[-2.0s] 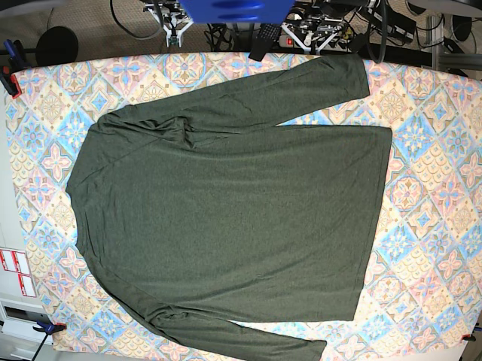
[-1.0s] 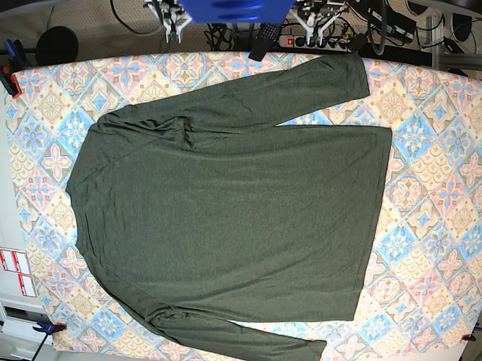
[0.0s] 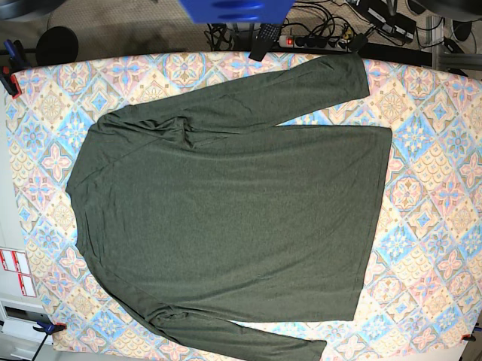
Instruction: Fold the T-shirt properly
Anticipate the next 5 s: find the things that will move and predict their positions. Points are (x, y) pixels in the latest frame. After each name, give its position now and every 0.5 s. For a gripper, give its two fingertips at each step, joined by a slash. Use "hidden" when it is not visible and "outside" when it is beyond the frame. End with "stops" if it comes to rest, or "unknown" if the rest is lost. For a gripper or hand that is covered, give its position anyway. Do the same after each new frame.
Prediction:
robot's left gripper: outside outside (350, 22)/(349, 21) (368, 60)/(352, 60) (370, 83)/(347, 84) (373, 78)/(350, 80) (365, 72)/(343, 74) (354, 77)/(331, 78) (336, 74)/(334, 74) (336, 74)/(335, 74) (340, 74)/(338, 74)
robot's right gripper: outside outside (107, 13)/(106, 13) (103, 30)/(102, 30) (103, 29)/(102, 29) (104, 36)/(103, 36) (104, 37)/(103, 37) (104, 38)/(103, 38) (104, 47)/(103, 47) (135, 75)/(126, 76) (137, 116)/(124, 115)

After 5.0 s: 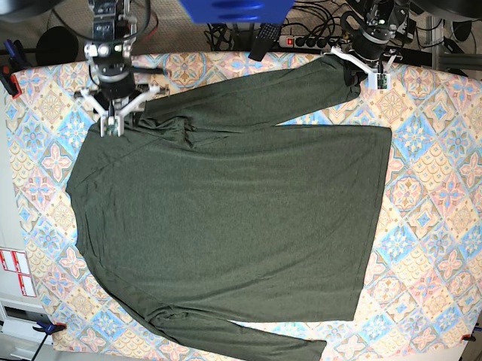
robot's left gripper: (340, 74)/(338, 74) (340, 74)/(338, 74) (340, 75)/(338, 75) (340, 75)/(338, 74) (340, 75)/(339, 75) (352, 64)/(350, 64) (366, 47)/(365, 46) (376, 78)/(374, 77) (386, 127)/(385, 127) (390, 156)/(388, 156) (399, 149)/(390, 149)
robot's right gripper: (137, 116)/(124, 115) (123, 120)/(108, 113) (129, 114)/(116, 104) (131, 119)/(119, 110) (124, 112)/(123, 111) (115, 96)/(114, 95) (105, 82)/(105, 82) (105, 86)/(104, 86) (109, 127)/(108, 127) (121, 132)/(120, 132) (126, 129)/(125, 129)

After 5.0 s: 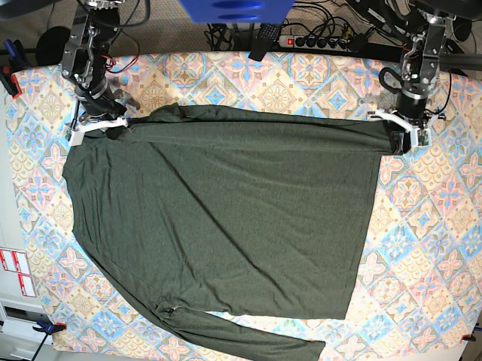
dark green long-sleeved T-shirt: (221, 216) (221, 216) (221, 216) (221, 216) (221, 215) (221, 214) (227, 205) (233, 193) (233, 196) (232, 209) (230, 223)
robot's left gripper: (399, 149)/(390, 149) (386, 150)/(375, 149) (393, 128)/(368, 125) (381, 130)/(354, 127) (363, 132)/(344, 130) (361, 132)/(358, 132) (373, 111)/(371, 110) (383, 88)/(380, 87) (390, 125)/(387, 125) (384, 176)/(381, 176) (386, 186)/(383, 186)
robot's right gripper: (126, 129)/(125, 129) (133, 131)/(132, 130) (133, 130)/(132, 130) (132, 131)/(132, 130) (133, 131)/(132, 130) (133, 130)/(132, 130) (132, 110)/(131, 110) (124, 100)/(123, 100) (124, 124)/(123, 124) (120, 169)/(120, 169) (129, 151)/(128, 151)

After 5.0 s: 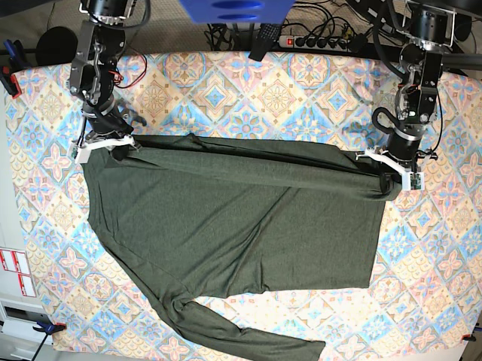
robot's left gripper: (386, 186)/(383, 186) (371, 173)/(369, 173) (379, 165)/(362, 164) (388, 146)/(365, 145) (379, 142)/(359, 147) (357, 148)/(342, 158) (354, 144)/(342, 157) (362, 152)/(351, 166) (352, 159)/(350, 162) (352, 158)/(352, 159) (352, 156)/(351, 157)
robot's right gripper: (129, 151)/(128, 151) (130, 161)/(129, 161) (132, 158)/(125, 152) (133, 141)/(126, 135) (133, 141)/(126, 135) (133, 141)/(125, 135) (133, 141)/(125, 135) (133, 142)/(126, 135) (133, 140)/(126, 134) (115, 131)/(106, 121) (121, 145)/(114, 134)

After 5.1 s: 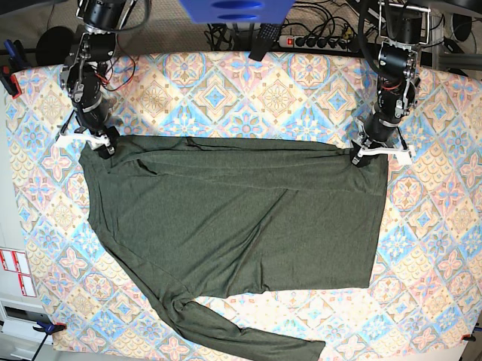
dark green long-sleeved T-shirt: (231, 222) (231, 222) (230, 212) (231, 206) (225, 210) stops
robot's left gripper: (352, 156)/(351, 157) (352, 154)/(351, 155) (361, 138)/(361, 139) (365, 137)/(365, 138) (363, 177)/(363, 178) (353, 175)/(353, 176) (364, 168)/(353, 180) (376, 153)/(364, 168) (370, 146)/(359, 162) (367, 141)/(358, 157) (367, 133)/(360, 150)
robot's right gripper: (120, 146)/(114, 134) (119, 146)/(118, 144) (109, 129)/(108, 127) (107, 125)/(107, 123) (108, 125)/(107, 124) (107, 128)/(107, 126) (109, 127)/(108, 126) (114, 127)/(113, 126) (114, 127)/(113, 126) (114, 127)/(114, 125) (114, 136)/(113, 135)

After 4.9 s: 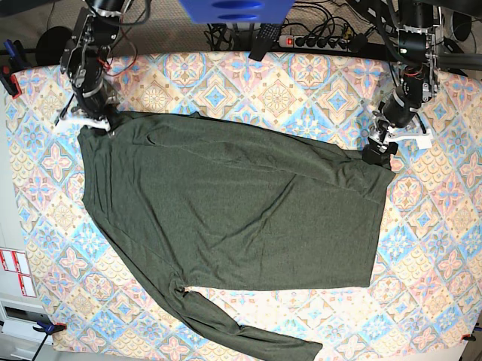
dark green long-sleeved T-shirt: (225, 211) (225, 211) (224, 211) (225, 209) (229, 204) (233, 195) (231, 180) (231, 170) (233, 165) (233, 163) (233, 160)
robot's left gripper: (367, 133)/(361, 150) (369, 152)/(363, 170) (354, 168)/(347, 185) (348, 166)/(347, 168) (355, 144)/(354, 145) (363, 129)/(362, 130) (363, 112)/(361, 113) (368, 95)/(367, 96) (372, 96)/(371, 97) (366, 86)/(365, 87) (379, 80)/(372, 86)
robot's right gripper: (114, 131)/(114, 129) (114, 135)/(113, 133) (115, 135)/(114, 133) (118, 134)/(118, 132) (116, 130)/(115, 128) (109, 120)/(108, 119) (93, 106)/(92, 105) (97, 96)/(96, 94) (92, 92)/(91, 90) (92, 89)/(90, 86) (92, 87)/(90, 83)

